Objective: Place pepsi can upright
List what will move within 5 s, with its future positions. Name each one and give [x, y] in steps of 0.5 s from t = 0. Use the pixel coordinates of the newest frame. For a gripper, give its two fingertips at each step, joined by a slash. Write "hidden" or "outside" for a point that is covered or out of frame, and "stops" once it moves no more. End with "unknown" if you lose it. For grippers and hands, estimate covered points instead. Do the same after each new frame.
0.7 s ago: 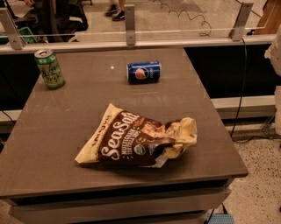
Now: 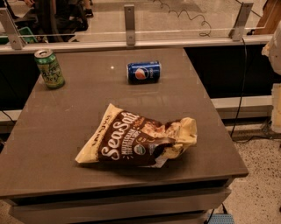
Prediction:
blue Pepsi can: [144, 72] [144, 72] [144, 72] [144, 72] [144, 72] [144, 72] [144, 72] [144, 72] [144, 72] [144, 70] [143, 63]
robot gripper: [278, 131]/[275, 103] [241, 120]/[238, 95] [214, 112]/[212, 89] [197, 106]/[196, 84] [189, 100]/[188, 79] [170, 91]/[170, 73] [153, 86]/[154, 68] [143, 86]/[143, 69] [137, 85]/[139, 68] [134, 80]/[137, 65] [133, 73]/[136, 59]

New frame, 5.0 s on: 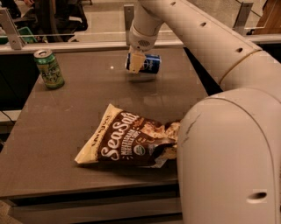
blue Pepsi can: [143, 63] [143, 60] [142, 57] [144, 55] [147, 55] [151, 58] [155, 61] [158, 64] [162, 65] [166, 67] [168, 69]
robot gripper: [133, 73]/[136, 59] [131, 65]/[136, 52] [130, 58]/[137, 45] [132, 53]/[139, 40] [136, 51]/[143, 40] [140, 54]/[146, 43] [144, 57]/[149, 46] [149, 59]/[154, 48] [153, 60]/[157, 49] [154, 63]/[167, 48] [157, 67]/[180, 45]

